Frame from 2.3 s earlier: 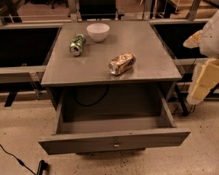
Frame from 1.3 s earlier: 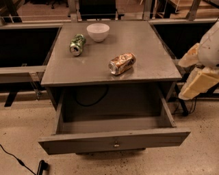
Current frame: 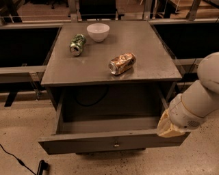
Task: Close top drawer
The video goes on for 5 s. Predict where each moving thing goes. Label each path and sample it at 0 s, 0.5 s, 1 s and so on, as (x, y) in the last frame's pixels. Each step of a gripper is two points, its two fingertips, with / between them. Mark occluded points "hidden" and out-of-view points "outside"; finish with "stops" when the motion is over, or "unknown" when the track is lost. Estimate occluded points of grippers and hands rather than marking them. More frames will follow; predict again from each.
gray wooden drawer: (113, 115) (113, 115) (113, 115) (113, 115) (113, 115) (113, 115) (113, 115) (113, 113) (112, 105) (112, 102) (112, 101)
robot gripper with yellow fingers: (158, 131)/(159, 135) (152, 140)/(154, 144) (149, 144)/(150, 148) (146, 145)/(147, 148) (143, 146)/(144, 149) (139, 146)/(141, 149) (139, 146)/(140, 150) (139, 141)/(143, 156) (138, 128)/(150, 172) (137, 124)/(149, 172) (135, 128)/(146, 166)

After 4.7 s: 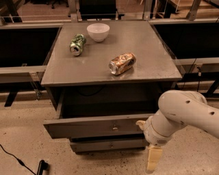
gray wooden drawer: (112, 101) (112, 101) (112, 101) (112, 101) (112, 101) (112, 100) (112, 100) (111, 97) (111, 89) stops
robot gripper with yellow fingers: (136, 123)/(149, 172) (136, 131)/(144, 162) (137, 137)/(141, 150) (138, 139)/(139, 142) (136, 136)/(137, 139) (134, 134)/(135, 137) (134, 134)/(135, 137) (134, 124)/(139, 150) (134, 113)/(143, 156) (132, 117)/(138, 142) (131, 121)/(133, 129)

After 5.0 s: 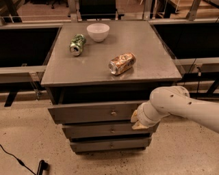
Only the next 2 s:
gray wooden drawer: (111, 89) (111, 89) (111, 88) (110, 86) (110, 84)
robot gripper with yellow fingers: (131, 121)/(133, 129) (132, 116)/(135, 127) (133, 112)/(137, 130) (133, 109)/(140, 134) (133, 106)/(142, 139)

